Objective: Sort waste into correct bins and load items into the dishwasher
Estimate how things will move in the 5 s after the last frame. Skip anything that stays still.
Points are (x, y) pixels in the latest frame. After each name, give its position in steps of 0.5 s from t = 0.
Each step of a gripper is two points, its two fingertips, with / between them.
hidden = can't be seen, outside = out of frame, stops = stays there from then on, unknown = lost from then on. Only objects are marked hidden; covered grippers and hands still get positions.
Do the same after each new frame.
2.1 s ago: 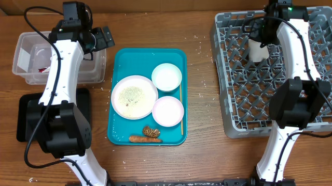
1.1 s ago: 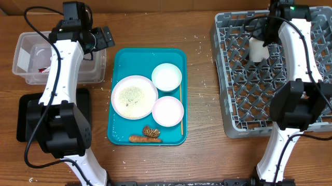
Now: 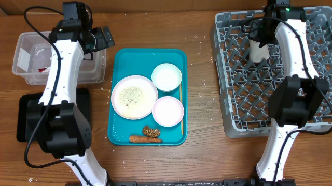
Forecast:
white bowl: (167, 78) (167, 78) (167, 78) (167, 78) (167, 78) (167, 78) (167, 74) (187, 55) (268, 31) (285, 34) (285, 41)
robot's right gripper: (256, 39)/(256, 39) (268, 47)/(268, 47) (254, 40)/(258, 41) (174, 48)/(188, 48) (148, 66)/(161, 67) (150, 71)/(162, 73) (156, 74)/(157, 74) (164, 48)/(164, 48) (271, 16)/(271, 16) (299, 18)/(299, 18) (293, 31)/(293, 31)

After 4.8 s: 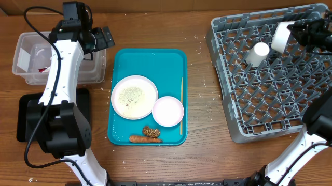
white bowl: (282, 37) (289, 46) (296, 53) (296, 64) stops
pink bowl: (168, 111) (168, 111) (168, 111) (168, 111) (168, 111) (168, 111) (168, 111) (168, 110) (168, 108) (201, 84) (286, 28)
robot's right gripper: (288, 27)/(288, 27) (300, 37)/(300, 37) (315, 48)/(316, 50) (327, 54)/(330, 59) (213, 42)/(230, 48) (152, 95)/(174, 91) (143, 116)/(158, 109) (150, 116)/(157, 113) (153, 115)/(154, 114) (166, 84)/(166, 84) (293, 14)/(293, 14)

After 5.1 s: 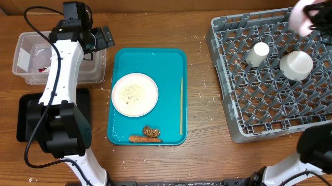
pink bowl: (302, 17) (290, 14) (292, 20) (299, 28) (301, 37) (302, 41) stops
robot's right gripper: (306, 7)/(306, 7) (293, 8)/(293, 8) (303, 17)/(303, 17) (317, 22)/(316, 27) outside (301, 5)/(308, 25) (189, 77)/(211, 80) (167, 106)/(183, 106) (168, 106)/(183, 105) (172, 107)/(180, 107) (182, 77)/(182, 77)

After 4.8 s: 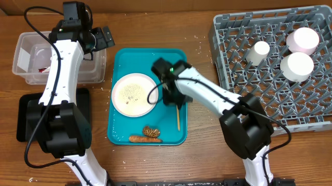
wooden chopstick: (177, 101) hidden hidden (226, 41) (227, 40) (227, 40) (227, 40) (227, 40) (225, 43) stops
robot's right gripper: (178, 102)/(178, 102) (222, 34)/(222, 34) (242, 38)/(243, 38) (227, 54)/(237, 54) (211, 44)/(228, 44) outside (229, 6)/(229, 6) (226, 22)/(226, 22) (225, 26)/(225, 26) (218, 9)/(220, 9) (220, 3)/(220, 3)

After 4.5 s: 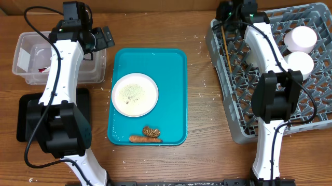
robot's right gripper: (218, 9)/(220, 9) (220, 3)/(220, 3) (219, 10)/(219, 11) (220, 14)/(221, 14) (224, 16)/(225, 16) (224, 25)/(224, 25) (220, 28)/(223, 28) (222, 29)/(222, 29) (221, 33)/(222, 33) (225, 40)/(228, 40) (221, 44)/(228, 43)

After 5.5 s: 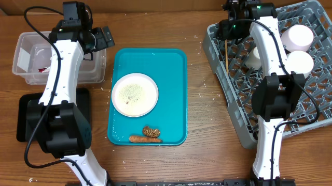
pink bowl: (297, 39) (297, 39) (297, 39) (297, 39) (297, 39) (297, 39) (298, 39) (303, 42) (308, 45) stops
robot's right gripper: (217, 35)/(226, 34) (216, 33)/(222, 33) (219, 32)/(228, 31) (216, 34)/(224, 33) (212, 37)/(218, 37) (204, 43)/(213, 42) (210, 38)/(212, 38) (213, 30)/(215, 30) (222, 18)/(226, 19) (214, 28)/(219, 29) (211, 39)/(215, 40)

